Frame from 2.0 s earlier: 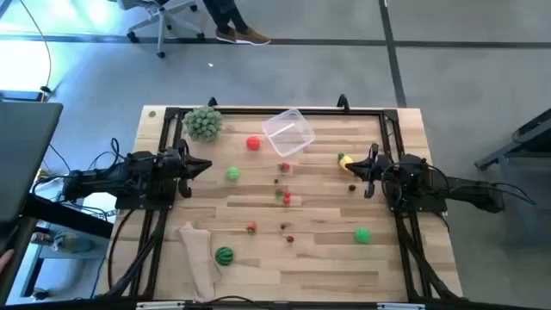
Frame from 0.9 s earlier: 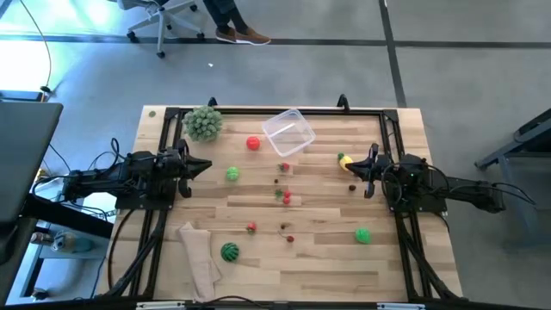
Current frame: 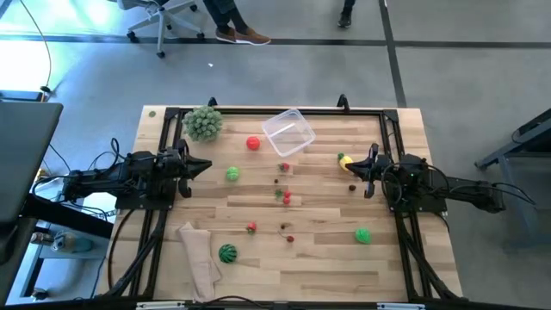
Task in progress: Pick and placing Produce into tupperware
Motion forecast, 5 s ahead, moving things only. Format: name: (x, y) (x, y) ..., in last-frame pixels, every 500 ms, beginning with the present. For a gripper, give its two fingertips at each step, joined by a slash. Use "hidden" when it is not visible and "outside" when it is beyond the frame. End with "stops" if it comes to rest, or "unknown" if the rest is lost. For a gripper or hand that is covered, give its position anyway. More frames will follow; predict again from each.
clear plastic container: (288, 132) (288, 132) (288, 132) (288, 132) (288, 132) (289, 133) (293, 139) (297, 149) (299, 162) (297, 167) (294, 170)
robot's right gripper: (345, 165)/(345, 165) (345, 165)/(345, 165) (355, 150)/(355, 150) (361, 119)/(361, 119) (319, 103)/(319, 103) (295, 131)/(295, 131) (289, 148)/(289, 148) (288, 167)/(288, 167) (285, 180)/(285, 180) (279, 184)/(279, 184) (275, 187)/(275, 187)

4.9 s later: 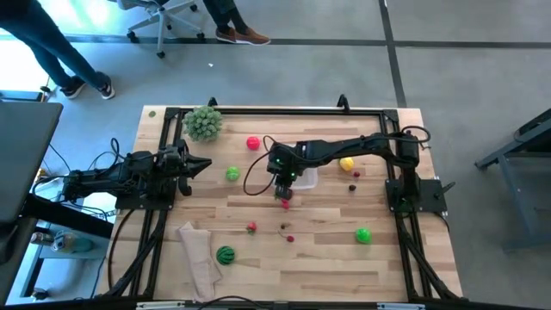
clear plastic container: (294, 169) (293, 175) (291, 181) stops
robot's right gripper: (275, 185)/(275, 185) (274, 190)/(274, 190) (273, 199)/(273, 199) (270, 189)/(270, 188) (282, 181)/(282, 181) (312, 146)/(312, 145) (346, 157)/(347, 156) (350, 158)/(355, 153) (344, 157)/(354, 150) (342, 165)/(350, 158) (340, 168)/(348, 161)

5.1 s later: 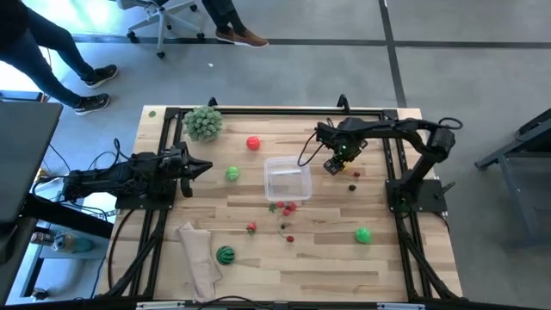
yellow toy pineapple: (345, 161) hidden hidden (332, 149) (322, 144) (300, 152) (286, 164) (284, 173) stops
robot's right gripper: (339, 168)/(347, 161) (336, 168)/(344, 161) (336, 167)/(343, 161) (334, 164)/(340, 157) (317, 150)/(322, 142) (303, 156)/(303, 145) (283, 175)/(285, 165) (286, 182)/(288, 173) stops

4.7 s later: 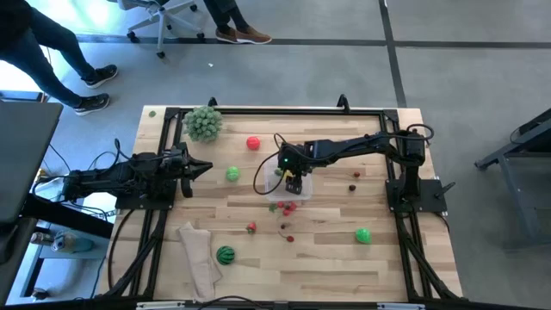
robot's right gripper: (287, 181)/(290, 170) (288, 180)/(290, 169) (312, 159)/(318, 147) (341, 189)/(349, 182) (354, 216)/(363, 211) (358, 228)/(368, 221) (360, 236)/(370, 229) (360, 240)/(371, 232) (358, 241)/(369, 233) (355, 237)/(366, 230) (355, 235)/(364, 228)

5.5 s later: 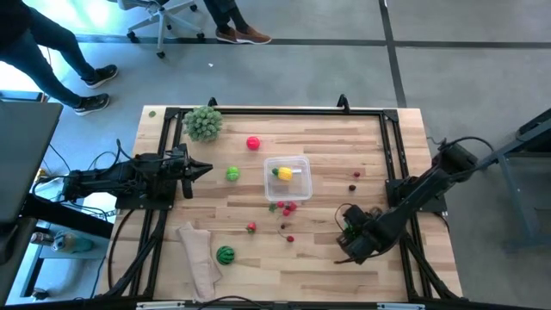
bright green toy fruit: (351, 228) (318, 198) (295, 184) (280, 178) (283, 185) stops
robot's right gripper: (346, 231)/(355, 224) (314, 205)/(321, 193) (283, 173)/(286, 161) (282, 189)/(284, 178) (283, 194)/(285, 183) (283, 195)/(284, 185) (283, 193)/(284, 181) (284, 194)/(286, 182) (298, 177)/(301, 164) (336, 169)/(346, 157) (341, 205)/(349, 195)

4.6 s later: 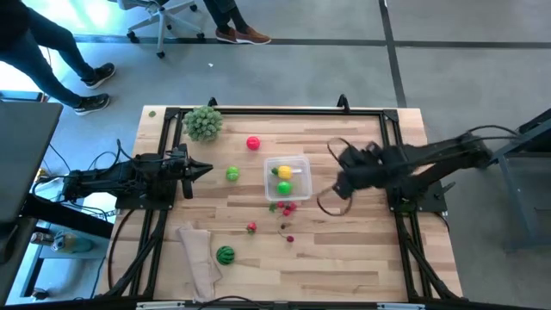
robot's right gripper: (339, 174)/(349, 163) (340, 212)/(346, 201) (348, 200)/(356, 194) (347, 192)/(356, 188) (348, 179)/(358, 179) (350, 170)/(359, 168) (357, 175)/(365, 171) (354, 179)/(361, 174) (352, 178)/(359, 174) (352, 177)/(356, 175) (350, 173)/(353, 171)

